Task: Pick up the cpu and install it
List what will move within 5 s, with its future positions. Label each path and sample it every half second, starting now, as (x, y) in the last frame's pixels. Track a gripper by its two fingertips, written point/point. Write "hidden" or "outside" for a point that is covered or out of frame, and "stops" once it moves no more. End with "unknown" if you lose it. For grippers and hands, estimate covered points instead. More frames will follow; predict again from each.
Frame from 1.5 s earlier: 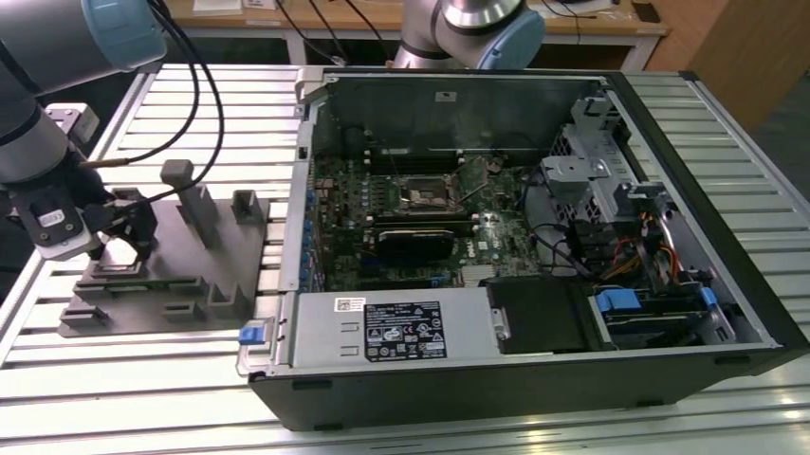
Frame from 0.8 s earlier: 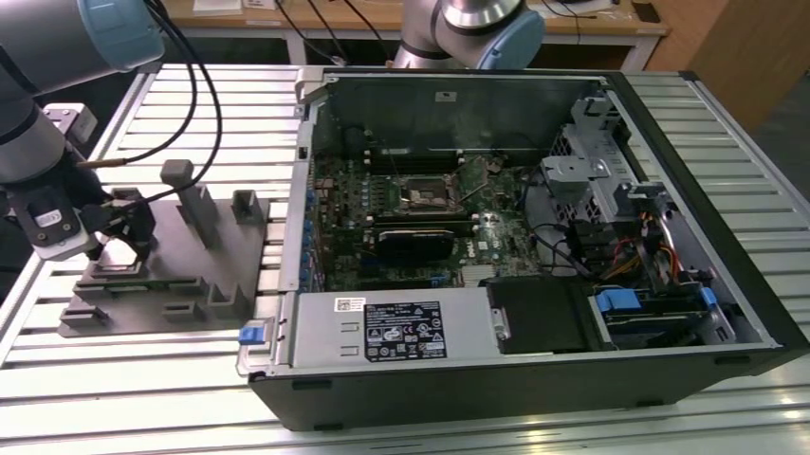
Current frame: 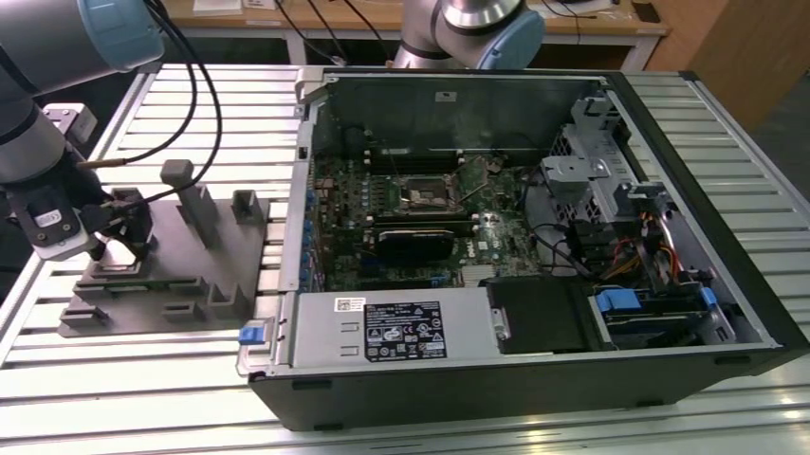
silver square CPU: (120, 254) (120, 254) (120, 254) (120, 254) (118, 252) (117, 251) (115, 249) (113, 247) (111, 245) (109, 243) (106, 240)

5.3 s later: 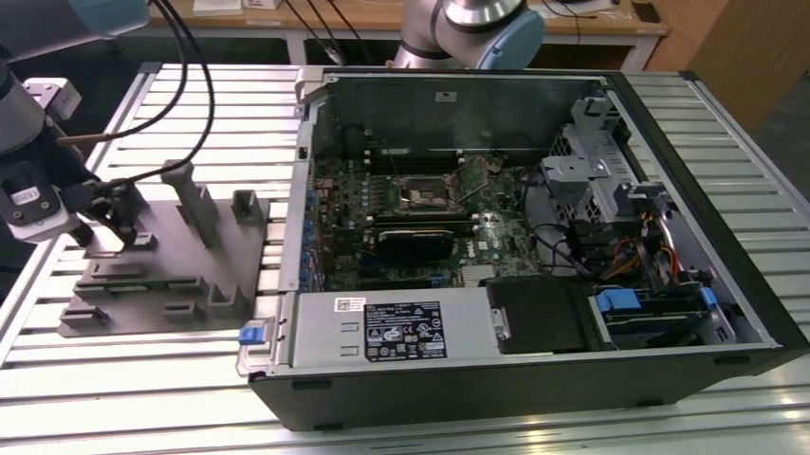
silver square CPU: (105, 239) (100, 234) (95, 229) (90, 222) (84, 215) (77, 209) (71, 202) (64, 194) (56, 186) (49, 178) (41, 170)
gripper: (142, 252)/(106, 253) (138, 247)/(102, 248) (134, 242)/(97, 243) (129, 236)/(91, 237) (124, 230)/(86, 231) (119, 224)/(80, 225) (113, 217)/(73, 218) (107, 210)/(66, 211) (101, 203)/(59, 204) (95, 195)/(52, 197) (89, 188)/(46, 190)

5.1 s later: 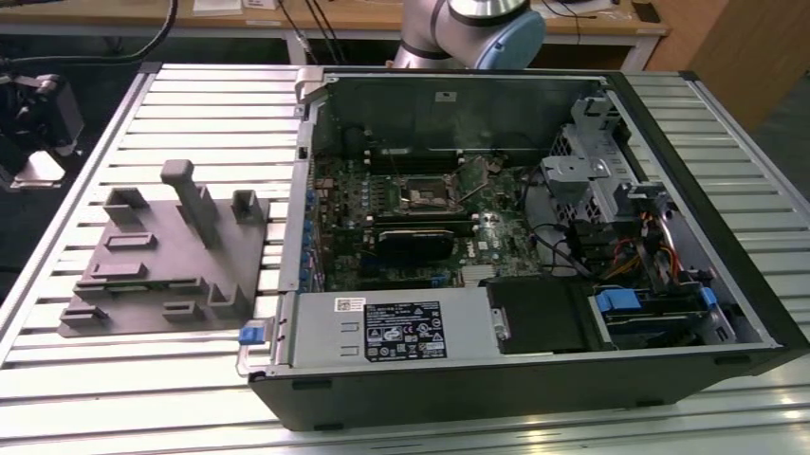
silver square CPU: (39, 168) (31, 158) (22, 146) (14, 136) (7, 128) (3, 123) (0, 118) (5, 118) (17, 118) (30, 118) (48, 118)
gripper: (88, 187)/(44, 188) (81, 178)/(36, 179) (73, 169)/(27, 170) (66, 159)/(19, 161) (58, 150)/(10, 151) (51, 141)/(1, 143) (50, 141)/(1, 142) (56, 140)/(6, 142) (68, 140)/(18, 142) (83, 140)/(34, 141) (99, 139)/(50, 141)

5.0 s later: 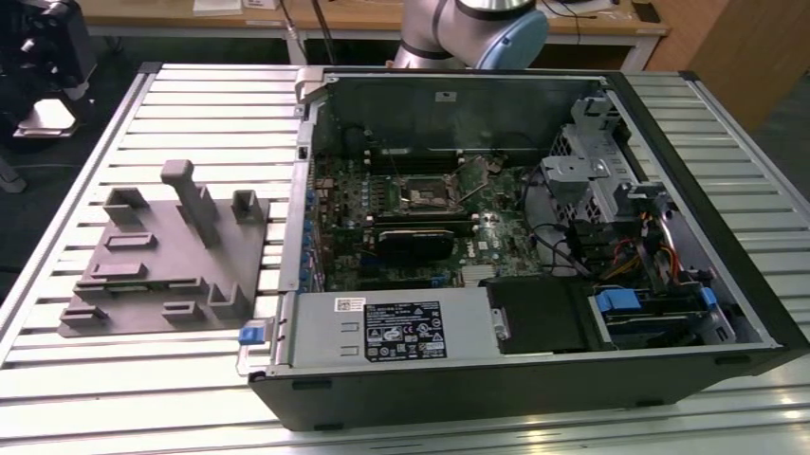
silver square CPU: (48, 118) (66, 116) (88, 116) (108, 116) (127, 116) (151, 115) (172, 115) (189, 115) (211, 115) (236, 115) (260, 115)
gripper: (99, 139)/(50, 141) (115, 139)/(67, 140) (133, 139)/(84, 140) (151, 138)/(102, 139) (170, 138)/(122, 139) (189, 137)/(142, 138) (210, 137)/(163, 138) (230, 136)/(183, 137) (251, 136)/(204, 137) (272, 135)/(225, 136) (292, 135)/(246, 136)

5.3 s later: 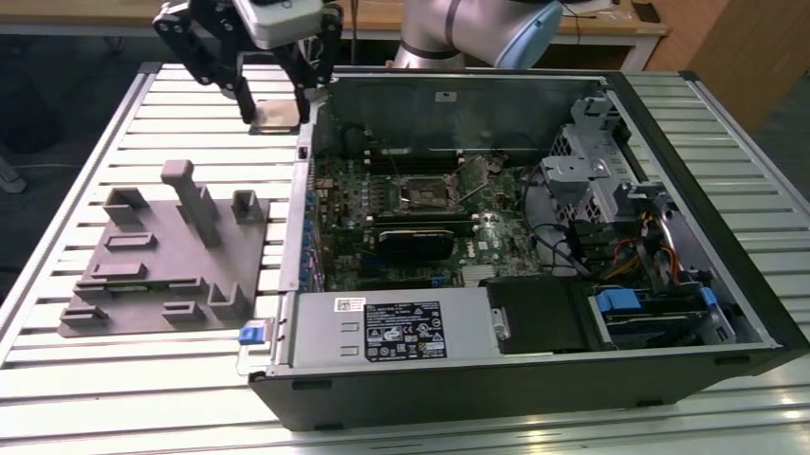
silver square CPU: (275, 115) (295, 115) (316, 115) (339, 115) (363, 115) (375, 116) (386, 121) (398, 127) (407, 133) (417, 138) (426, 142)
gripper: (305, 134)/(259, 135) (326, 134)/(281, 135) (348, 133)/(303, 134) (369, 133)/(324, 134) (387, 132)/(343, 133) (401, 133)/(357, 134) (413, 136)/(369, 137) (420, 142)/(377, 143) (429, 148)/(388, 149) (439, 153)/(398, 154) (448, 155)/(408, 156)

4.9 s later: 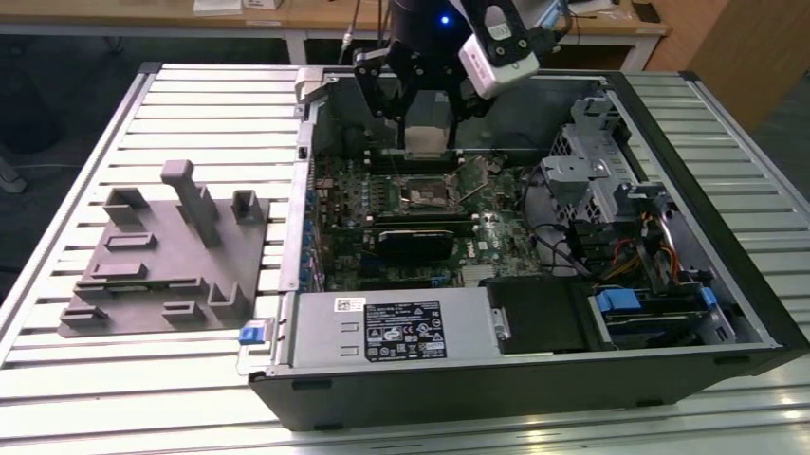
silver square CPU: (425, 142) (428, 144) (432, 146) (433, 148) (435, 150) (436, 152) (437, 154) (438, 156) stops
gripper: (446, 155)/(406, 156) (452, 156)/(413, 157) (452, 157)/(414, 158) (452, 159)/(415, 160) (452, 160)/(416, 161) (453, 162)/(417, 162) (453, 163)/(419, 164) (455, 165)/(421, 166) stops

